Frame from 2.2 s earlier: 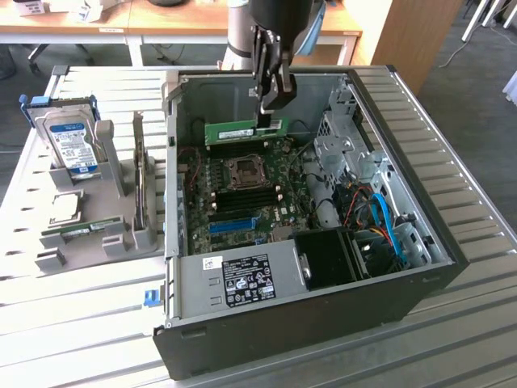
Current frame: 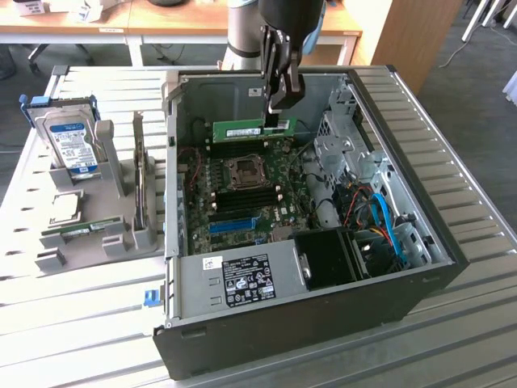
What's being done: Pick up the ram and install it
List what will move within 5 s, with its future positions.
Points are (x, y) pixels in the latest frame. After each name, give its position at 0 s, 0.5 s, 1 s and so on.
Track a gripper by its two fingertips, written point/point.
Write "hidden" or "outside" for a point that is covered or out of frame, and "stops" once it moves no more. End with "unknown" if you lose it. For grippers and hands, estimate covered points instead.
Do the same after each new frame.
green RAM stick: (254, 130) (254, 129) (254, 129) (253, 128) (253, 125) (252, 121) (251, 118) (250, 115) (250, 113) (250, 115) (250, 118)
black robot gripper: (271, 127)/(270, 124) (271, 127)/(270, 124) (270, 127)/(270, 123) (269, 124)/(269, 121) (269, 122)/(268, 119) (268, 119)/(267, 115) (267, 115)/(266, 112) stops

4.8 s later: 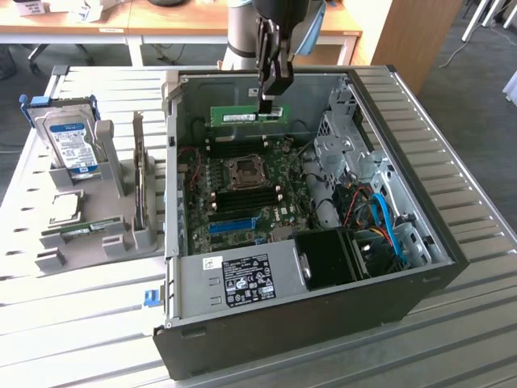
green RAM stick: (250, 116) (250, 121) (250, 126) (250, 129) (250, 132) (250, 134) (250, 134) (253, 134) (254, 135) stops
black robot gripper: (265, 113)/(264, 110) (265, 118)/(264, 115) (265, 124)/(264, 120) (265, 127)/(264, 123) (265, 129)/(264, 126) (265, 132)/(264, 129) (265, 132)/(264, 129) (267, 132)/(266, 129) (268, 133)/(267, 129) stops

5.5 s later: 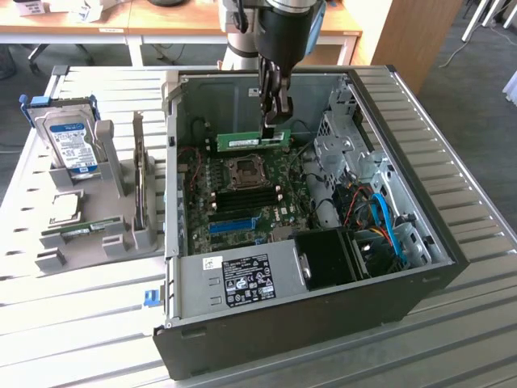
green RAM stick: (254, 141) (253, 144) (253, 147) (253, 150) (253, 152) stops
black robot gripper: (267, 138)/(267, 135) (267, 142)/(266, 138) (267, 145)/(266, 141) (266, 148)/(266, 144) (266, 151)/(265, 147) stops

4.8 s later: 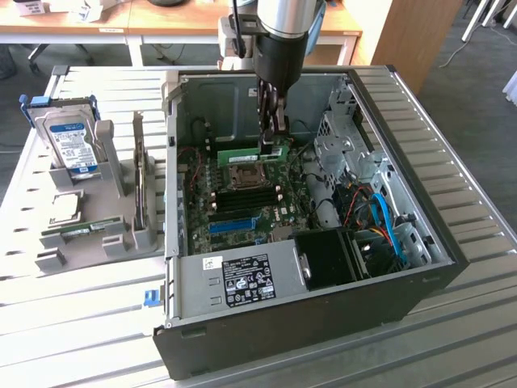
green RAM stick: (253, 156) (253, 154) (253, 155) (253, 156) (253, 159) (252, 161) (252, 164) (252, 167) (252, 169) (252, 171) (251, 173)
black robot gripper: (266, 154)/(265, 151) (266, 153)/(265, 150) (266, 153)/(265, 150) (266, 155)/(265, 152) (266, 157)/(265, 154) (265, 160)/(264, 156) (265, 162)/(264, 159) (265, 165)/(264, 162) (264, 167)/(263, 164) (264, 169)/(263, 166) (263, 171)/(263, 168)

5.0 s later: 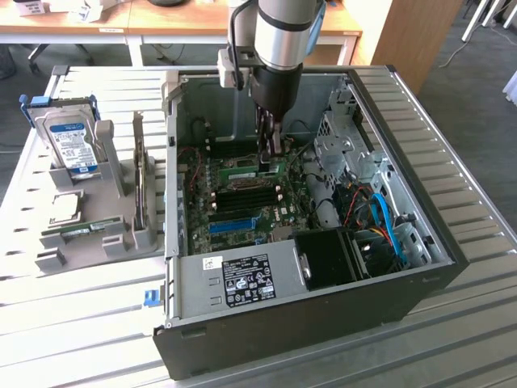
green RAM stick: (251, 173) (251, 175) (251, 177) (251, 180) (251, 182) (251, 183) (250, 185) stops
black robot gripper: (263, 171)/(263, 168) (263, 174)/(263, 171) (263, 176)/(263, 173) (263, 178)/(262, 175) (263, 180)/(262, 177) (263, 182)/(262, 179) (262, 184)/(261, 181) stops

